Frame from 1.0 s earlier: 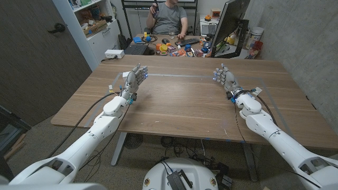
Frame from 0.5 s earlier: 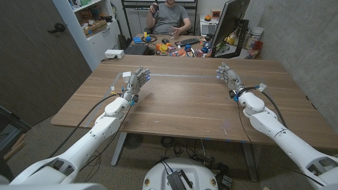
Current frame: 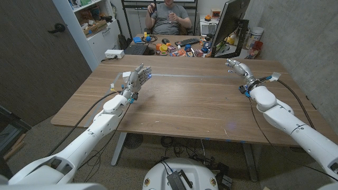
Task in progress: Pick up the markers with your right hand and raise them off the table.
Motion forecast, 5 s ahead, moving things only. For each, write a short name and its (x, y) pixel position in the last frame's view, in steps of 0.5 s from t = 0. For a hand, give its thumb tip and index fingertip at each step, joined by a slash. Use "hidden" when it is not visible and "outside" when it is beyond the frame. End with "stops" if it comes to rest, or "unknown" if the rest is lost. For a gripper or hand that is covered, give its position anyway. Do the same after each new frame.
blue and white marker: hidden (247, 93) (247, 93) (247, 93) (247, 93) (247, 93) (247, 93) (247, 93) (247, 93) (248, 93) (261, 71)
clear drinking glass: (170, 16) (171, 7) (171, 5) (171, 4) (171, 5) (172, 18) (173, 34) stops
left robot hand: (143, 64)/(151, 66) (143, 61)/(151, 64) (144, 61)/(152, 64) (145, 62)/(153, 65) (145, 63)/(154, 68) (146, 64)/(155, 69) (148, 63)/(157, 69) stops
right robot hand: (226, 63)/(227, 59) (238, 63)/(241, 59) (252, 72)/(258, 62) (249, 85)/(255, 73) (246, 92)/(251, 80) (247, 93)/(249, 85) (245, 98)/(248, 89) (245, 99)/(248, 90) (247, 97)/(250, 90) (250, 95)/(252, 90) (264, 73)/(266, 68)
human hand on the right: (172, 14)/(168, 15) (172, 2)/(169, 5) (172, 1)/(169, 4) (173, 1)/(170, 2) (173, 1)/(170, 4) (174, 14)/(170, 17) (175, 30)/(172, 34) (175, 31)/(173, 36) (176, 31)/(173, 35) (180, 29)/(180, 33) (179, 36)/(179, 39)

